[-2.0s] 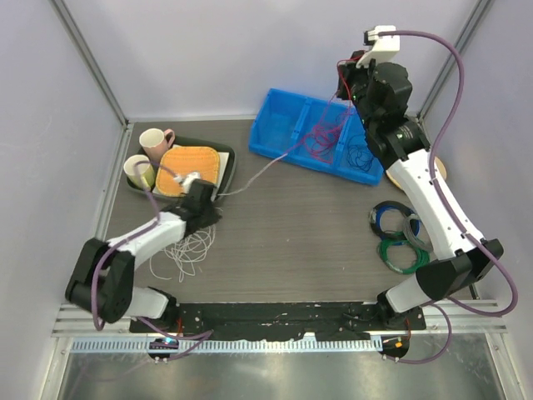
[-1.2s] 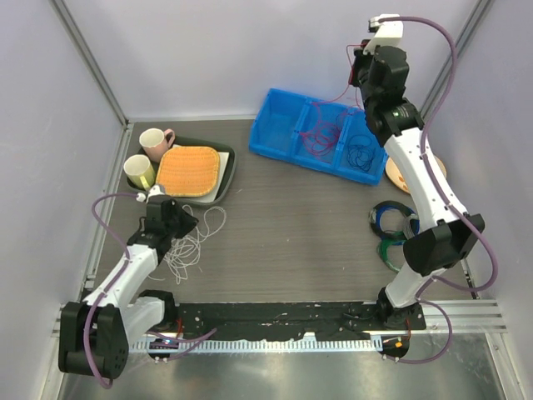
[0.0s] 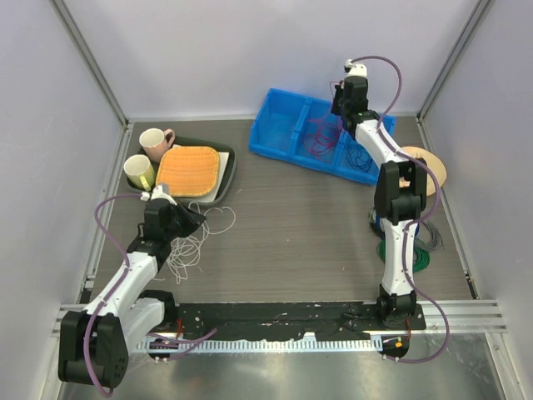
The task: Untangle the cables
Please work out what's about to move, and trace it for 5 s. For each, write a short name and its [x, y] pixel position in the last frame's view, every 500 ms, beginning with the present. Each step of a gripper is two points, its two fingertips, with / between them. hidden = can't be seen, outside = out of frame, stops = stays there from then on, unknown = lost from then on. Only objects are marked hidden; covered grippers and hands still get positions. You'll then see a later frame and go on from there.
white cable: [199, 236] [199, 236] [199, 236] [199, 236] [199, 236] [199, 236] [199, 236] [202, 236] [214, 216] [224, 202] [228, 207]
white cable: [185, 252] [185, 252] [185, 252] [185, 252] [185, 252] [185, 252] [185, 252] [186, 252] [190, 247] [198, 245] [210, 246]
robot's left gripper: [203, 217]/[203, 217] [203, 217]/[203, 216] [204, 216]/[204, 216] [204, 216]/[205, 216] [204, 216]/[205, 216] [205, 216]/[205, 216] [205, 216]/[206, 216] [208, 217]/[208, 216] [234, 187]/[234, 187] [245, 140]/[245, 140] [240, 139]/[241, 139]
robot's right gripper: [337, 102]/[337, 102] [334, 98]/[335, 98] [310, 91]/[310, 90] [317, 116]/[318, 116] [323, 110]/[331, 108] [334, 106]/[349, 98] [324, 117]/[340, 98] [309, 124]/[329, 110] [274, 155]/[289, 138] [260, 195]/[263, 166] [230, 205]/[231, 187]

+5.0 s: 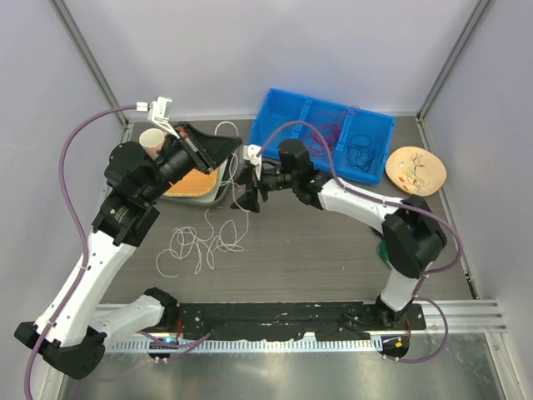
white cable: [228, 208] [232, 205] [297, 186] [302, 182] [301, 183] [301, 183] [305, 180] [310, 177] [315, 172] [320, 163] [318, 193]
white cable: [210, 246] [210, 243] [271, 215] [285, 209] [291, 210] [295, 210] [278, 214] [260, 217] [263, 215] [272, 211] [278, 213]
robot's left gripper: [241, 138]/[241, 138] [218, 161]/[221, 160] [231, 221]/[252, 217] [266, 220]/[287, 220] [278, 210]/[295, 212] [289, 213]/[294, 214] [250, 221]/[251, 221] [214, 229]/[224, 227] [219, 231]/[248, 231] [241, 228]/[266, 233] [242, 214]/[265, 212]
robot's right gripper: [231, 206]/[232, 186] [245, 173]/[245, 173] [301, 136]/[301, 136] [303, 136]/[303, 135] [300, 139]/[301, 139] [306, 139]/[306, 139] [359, 124]/[359, 124] [377, 124]/[377, 124] [350, 123]/[350, 123] [338, 102]/[339, 101] [338, 137]/[338, 136]

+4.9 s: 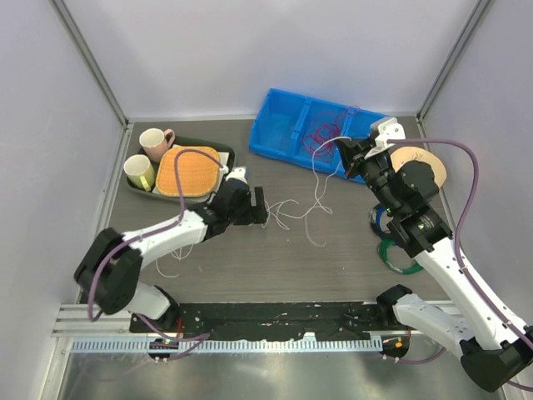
white cable: [318, 192] [319, 196] [325, 191] [328, 195] [373, 192] [344, 177] [291, 154] [284, 127] [268, 114] [277, 128] [277, 117]
white cable: [279, 212] [272, 217] [274, 220] [264, 225] [222, 233] [216, 233] [223, 230] stops
robot's left gripper: [241, 214]/[266, 213] [256, 211]/[271, 209] [264, 220]/[276, 219] [259, 221]/[260, 221] [206, 228]/[206, 228] [218, 231]/[218, 231] [218, 226]/[218, 226] [217, 223]/[217, 223] stops
robot's right gripper: [337, 137]/[337, 137] [344, 136]/[344, 136] [346, 135]/[346, 135] [349, 134]/[350, 134] [406, 134]/[407, 134] [369, 130]/[369, 130] [317, 82]/[318, 82] [284, 50]/[284, 50] [285, 26]/[285, 26] [281, 44]/[281, 44] [291, 29]/[291, 29]

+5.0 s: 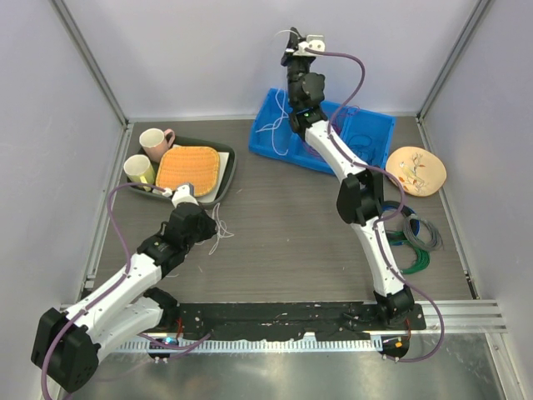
white cable: [277, 116] [276, 132] stops
white cable: [220, 230] [220, 230] [220, 230] [232, 211] [268, 139] [288, 126] [280, 131] stops
white cable: [180, 248] [180, 248] [180, 248] [180, 248] [182, 244] [182, 243] [182, 243] [182, 243] [182, 247] [187, 247] [237, 217]
robot's left gripper: [213, 221]/[214, 221] [213, 221]/[213, 221] [214, 221]/[214, 221] [227, 201]/[227, 201] [263, 125]/[264, 124] [267, 106]/[291, 104] [238, 137]/[268, 133] [169, 244]/[194, 225] [165, 252]/[185, 233] [185, 239]/[186, 238] [241, 195]/[242, 195]
robot's right gripper: [292, 29]/[292, 29] [292, 78]/[292, 78] [280, 90]/[297, 85] [303, 91]/[335, 86] [349, 122]/[385, 121] [362, 124]/[399, 126] [362, 127]/[400, 127] [336, 135]/[371, 128] [330, 138]/[364, 129] [329, 139]/[363, 129] [273, 190]/[280, 160]

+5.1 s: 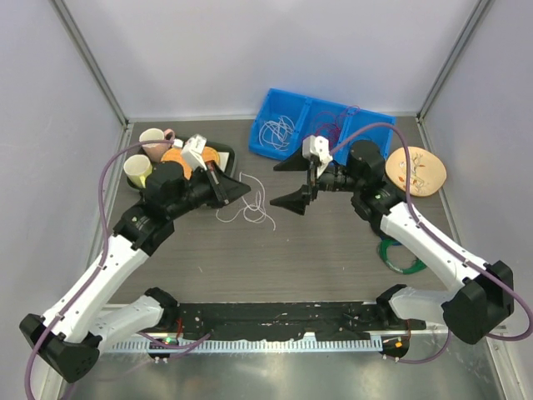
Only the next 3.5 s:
white cable: [251, 208] [253, 201] [258, 193] [271, 148] [272, 100] [277, 100] [279, 122] [278, 131]
robot's left gripper: [249, 186]/[249, 186] [257, 170]/[257, 170] [232, 174]/[245, 172] [183, 209]/[207, 193] [180, 225]/[205, 208] [181, 223]/[207, 208] [183, 224]/[210, 210] [186, 224]/[213, 211]
robot's right gripper: [271, 201]/[274, 169] [258, 206]/[259, 174] [255, 180]/[255, 180] [275, 130]/[276, 129] [278, 53]/[279, 53] [286, 74]/[286, 74] [288, 99]/[292, 98] [277, 115]/[299, 108]

